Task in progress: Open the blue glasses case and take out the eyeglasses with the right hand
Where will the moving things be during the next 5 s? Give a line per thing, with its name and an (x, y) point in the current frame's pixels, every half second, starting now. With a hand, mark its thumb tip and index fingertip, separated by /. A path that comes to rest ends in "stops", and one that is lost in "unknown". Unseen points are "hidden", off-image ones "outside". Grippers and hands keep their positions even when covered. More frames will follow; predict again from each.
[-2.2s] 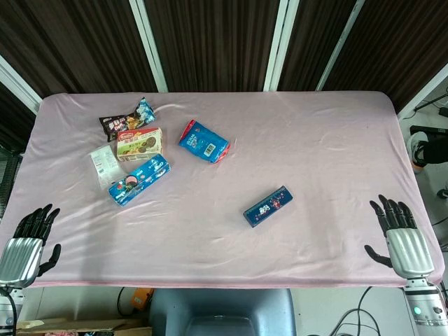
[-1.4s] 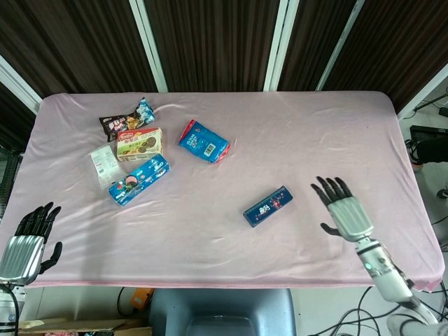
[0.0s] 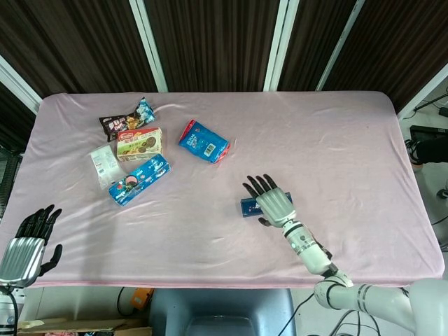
blue glasses case: (267, 204) (267, 204) (266, 204) (266, 204) (267, 204) (266, 200) (264, 194) (263, 194) (263, 194) (256, 204) (258, 221)
wire-frame eyeglasses: hidden hidden hidden hidden hidden hidden (265, 204) (265, 204) (265, 205) (263, 211) (269, 220)
right robot hand: (260, 219)/(244, 184) (289, 215)/(277, 184) (290, 211)/(281, 187) (286, 208)/(280, 189) (286, 203)/(281, 188) (281, 188)/(276, 169) (275, 184)/(267, 152) (273, 209)/(260, 181) (264, 229)/(252, 206) (267, 243)/(252, 222) (290, 255)/(275, 234)

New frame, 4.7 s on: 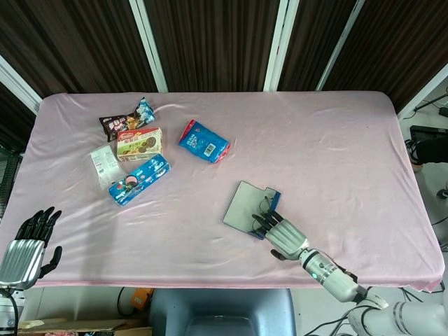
blue glasses case: (252, 210) (262, 228) (273, 227) (280, 226) (280, 226) (280, 226) (280, 226) (281, 228) (279, 226) (277, 224) (275, 222)
wire-frame eyeglasses: (262, 216) (273, 223) (276, 218) (278, 215) (278, 215) (278, 215) (278, 215) (278, 216) (276, 214) (273, 213) (271, 216)
right robot hand: (272, 251)/(255, 231) (302, 257)/(288, 236) (305, 238)/(293, 216) (303, 221)/(294, 200) (290, 212)/(284, 194) (281, 210)/(277, 198) (278, 211)/(276, 201) (277, 211)/(275, 202) (275, 209)/(272, 200) (273, 208)/(269, 197) (272, 207)/(267, 196)

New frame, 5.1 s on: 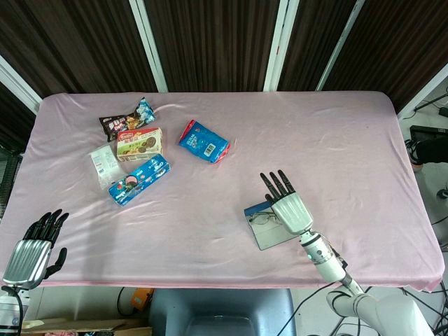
blue glasses case: (275, 222) (281, 212) (295, 199) (300, 195) stops
wire-frame eyeglasses: (271, 216) (277, 242) (277, 242) (277, 242) (277, 242) (277, 242) (277, 242) (278, 242) (276, 243) (268, 237) (240, 225)
right robot hand: (272, 207)/(267, 196) (281, 198)/(275, 187) (295, 189)/(289, 171) (298, 196)/(288, 165) (285, 226)/(277, 208) (279, 242)/(275, 232) (281, 242)/(277, 234) (280, 241)/(279, 236) (278, 241)/(276, 237) (269, 236)/(268, 232) (242, 225)/(241, 222)

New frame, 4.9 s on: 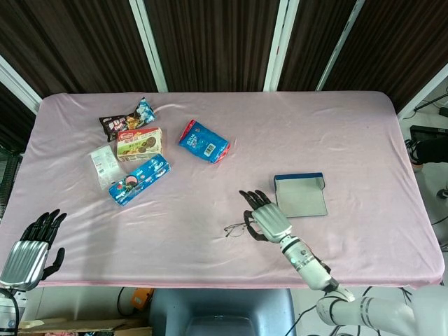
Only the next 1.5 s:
wire-frame eyeglasses: (246, 227) (215, 218) stops
right robot hand: (249, 227)/(247, 223) (216, 219)/(215, 216) (268, 227)/(260, 203) (300, 231)/(287, 196)

